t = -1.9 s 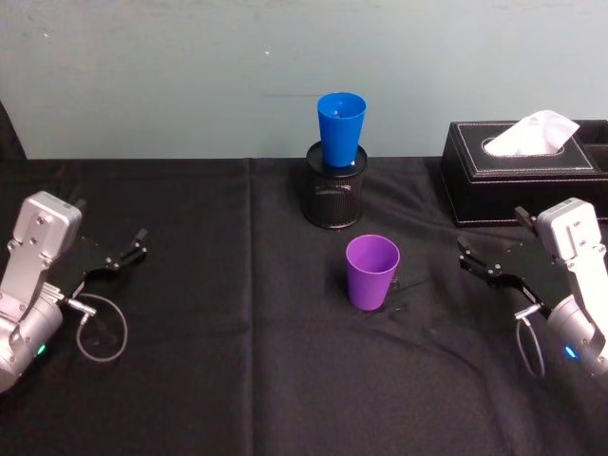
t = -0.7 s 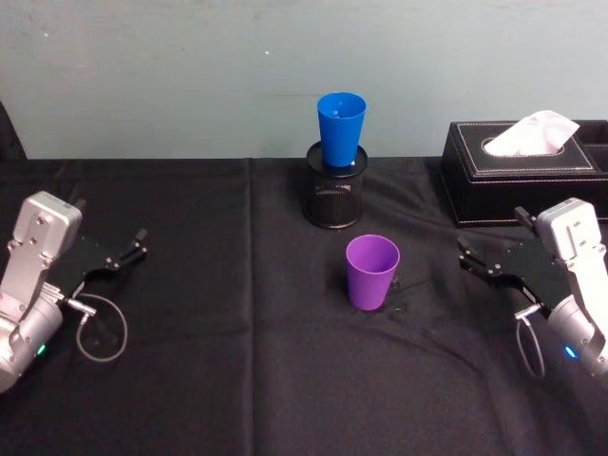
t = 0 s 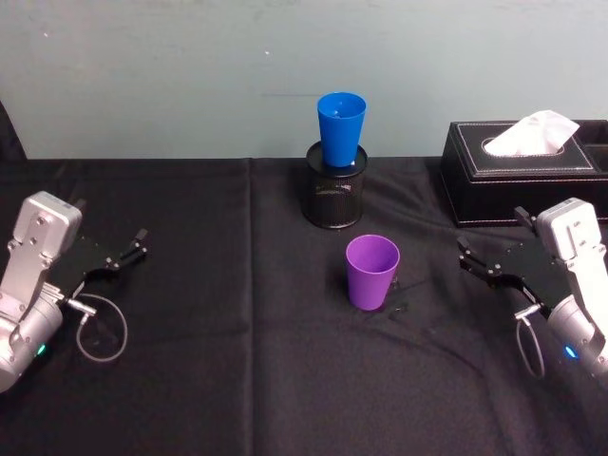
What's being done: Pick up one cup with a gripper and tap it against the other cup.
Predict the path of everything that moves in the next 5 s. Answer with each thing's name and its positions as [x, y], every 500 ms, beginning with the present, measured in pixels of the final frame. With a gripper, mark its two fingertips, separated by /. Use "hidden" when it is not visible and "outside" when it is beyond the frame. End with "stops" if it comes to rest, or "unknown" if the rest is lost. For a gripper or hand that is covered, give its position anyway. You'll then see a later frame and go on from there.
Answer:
purple plastic cup: [371, 271] [371, 271] [371, 271] [371, 271] [371, 271] [372, 267] [374, 249] [381, 221] stops
robot's right gripper: [463, 242]/[517, 213] [462, 243]/[516, 214] [418, 297]/[464, 258] [375, 292]/[418, 258] [353, 282]/[395, 252] [343, 271]/[380, 246] [347, 245]/[380, 223] [351, 222]/[386, 199] stops

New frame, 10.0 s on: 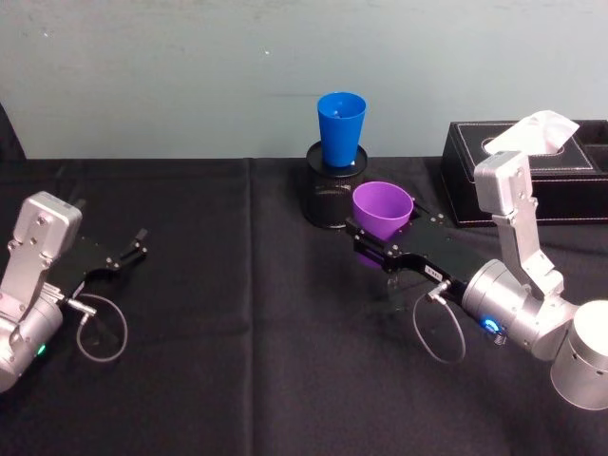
purple plastic cup: [380, 222] [380, 222] [380, 222] [376, 214] [366, 188] [362, 175] [357, 162] [355, 157] stops
robot's right gripper: [351, 223]/[385, 200] [351, 223]/[385, 200] [351, 223]/[385, 200] [346, 218]/[380, 194] [337, 186]/[370, 165] [331, 167]/[364, 150] [331, 161]/[365, 145] [330, 155]/[363, 139] stops

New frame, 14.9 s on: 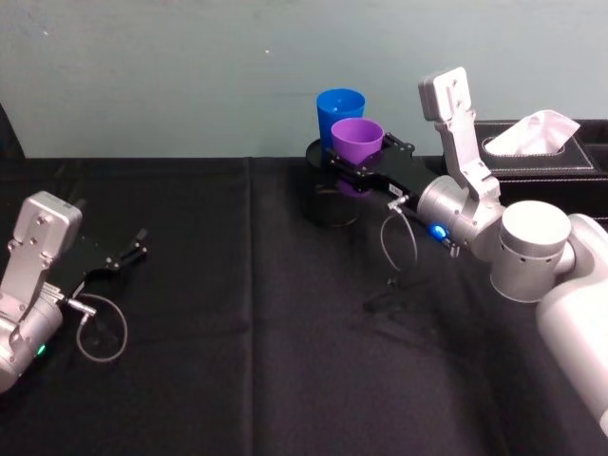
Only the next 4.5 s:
purple plastic cup: [356, 155] [356, 182] [365, 243] [367, 255] [370, 266] [373, 270] [375, 273] stops
robot's right gripper: [330, 154]/[364, 137] [329, 187]/[363, 166] [339, 245]/[373, 222] [346, 265]/[381, 241] [342, 269]/[376, 246] [340, 273]/[384, 245] [352, 245]/[402, 217] [425, 212]/[484, 193] [438, 218]/[496, 199] unknown

